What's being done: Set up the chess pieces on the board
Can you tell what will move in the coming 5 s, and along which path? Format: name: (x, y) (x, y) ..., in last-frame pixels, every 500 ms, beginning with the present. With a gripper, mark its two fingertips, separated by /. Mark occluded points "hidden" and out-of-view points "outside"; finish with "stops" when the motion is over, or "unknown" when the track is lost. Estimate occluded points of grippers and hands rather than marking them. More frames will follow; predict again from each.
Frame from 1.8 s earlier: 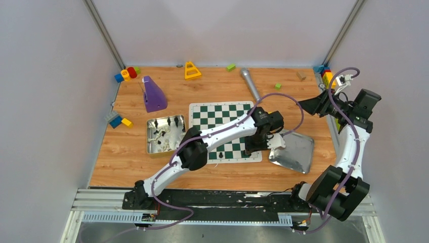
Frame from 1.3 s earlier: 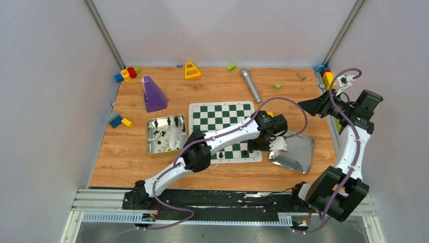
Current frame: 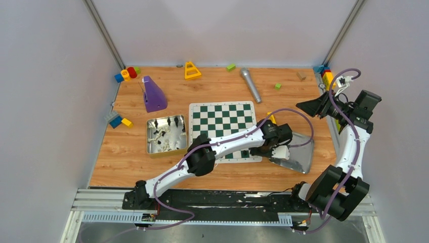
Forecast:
black chess pawn: (163, 134) (163, 134) (163, 134) hidden hidden hidden hidden hidden hidden (211, 146) (211, 147)
robot's left gripper: (253, 150)/(252, 155) (251, 149)/(250, 156) (223, 123)/(225, 135) (164, 128)/(171, 135) (158, 137)/(162, 141) (158, 139)/(161, 141) (159, 141)/(159, 142) (173, 126)/(173, 126) (209, 139)/(210, 139) (212, 146)/(213, 146) (213, 147)/(214, 148)
robot's right gripper: (297, 104)/(301, 103) (297, 104)/(300, 103) (295, 104)/(299, 103) (270, 108)/(276, 106) stops

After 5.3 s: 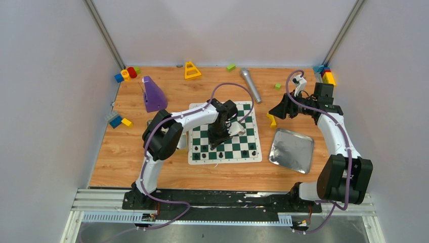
robot's left gripper: (213, 147)/(214, 149) (211, 141)/(214, 148) (168, 123)/(174, 129) (157, 128)/(161, 130) (153, 128)/(156, 130) (152, 131)/(155, 133) (154, 133)/(155, 134) (153, 130)/(153, 130) (158, 135)/(158, 135) (161, 137)/(161, 137) (162, 137)/(162, 137)
robot's right gripper: (269, 112)/(275, 109) (269, 112)/(275, 109) (269, 112)/(275, 110) (269, 113)/(275, 110) (269, 113)/(275, 110) (269, 113)/(275, 111) (269, 113)/(275, 111) (268, 114)/(273, 112) (216, 109)/(218, 106) (179, 123)/(181, 121) (170, 128)/(171, 127)

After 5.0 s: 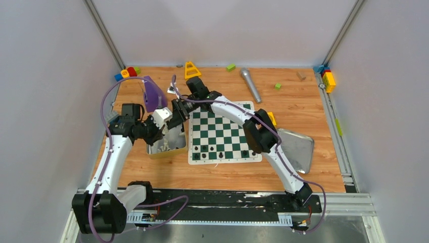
robot's left gripper: (162, 137)/(162, 137) (162, 138)/(162, 138) (162, 138)/(162, 138) (160, 140)/(160, 140) (176, 132)/(176, 132) (207, 129)/(207, 129) (219, 127)/(219, 127) (207, 131)/(207, 131) (199, 129)/(199, 129) (198, 130)/(198, 131) (200, 135)/(199, 135)
robot's right gripper: (169, 128)/(171, 127) (165, 129)/(166, 128) (165, 130)/(165, 130) (165, 129)/(169, 126) (182, 120)/(185, 119) (245, 101)/(250, 101) (282, 104)/(288, 104) (286, 105)/(290, 105) stops

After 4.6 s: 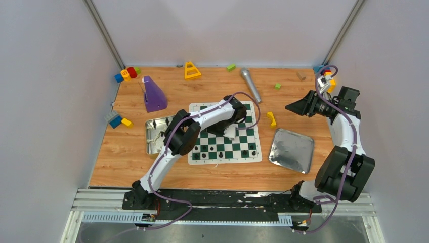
black chess pawn: hidden hidden hidden hidden hidden (202, 138) (202, 138) (202, 139) (222, 135) (241, 142) (243, 144)
robot's left gripper: (199, 130)/(199, 131) (200, 135)/(199, 136) (200, 135)/(199, 138) (200, 131)/(200, 136) (200, 128)/(202, 134) (203, 132)/(205, 137) (202, 135)/(204, 140) (203, 138)/(203, 138) (226, 131)/(226, 131) (243, 142)/(243, 142) (245, 146)/(245, 146)

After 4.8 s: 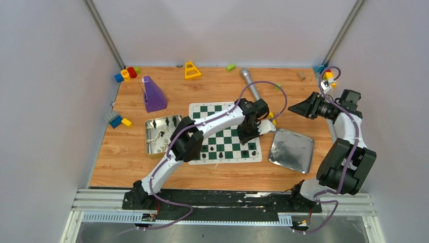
robot's left gripper: (244, 144)/(244, 144) (245, 147)/(245, 147) (245, 148)/(245, 149) (244, 141)/(245, 149) (208, 113)/(215, 128) (157, 125)/(166, 131) (159, 131)/(164, 133) (161, 132)/(164, 134) (161, 135)/(164, 136) (162, 136)/(162, 136) (163, 131)/(163, 131)
robot's right gripper: (289, 108)/(292, 109) (289, 108)/(292, 109) (289, 108)/(292, 109) (289, 108)/(293, 109) (289, 108)/(293, 109) (274, 110)/(279, 109) (273, 111)/(278, 110) (273, 111)/(278, 111) (273, 111)/(278, 111) (273, 111)/(278, 111) (251, 109)/(254, 106)

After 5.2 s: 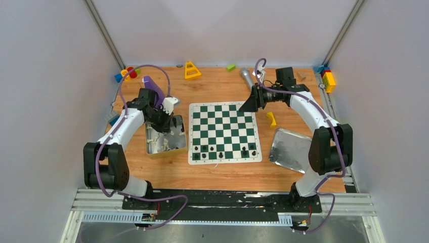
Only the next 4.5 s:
robot's left gripper: (169, 131)/(169, 131) (207, 128)/(207, 128) (214, 131)/(214, 131) (198, 135)/(198, 135) (196, 135)/(196, 135) (198, 136)/(198, 137) (198, 135)/(198, 140) (197, 133)/(197, 141) (194, 131)/(196, 139) (193, 136)/(195, 140)
robot's right gripper: (240, 110)/(242, 107) (246, 111)/(249, 109) (272, 112)/(276, 110) (272, 114)/(276, 112) stops

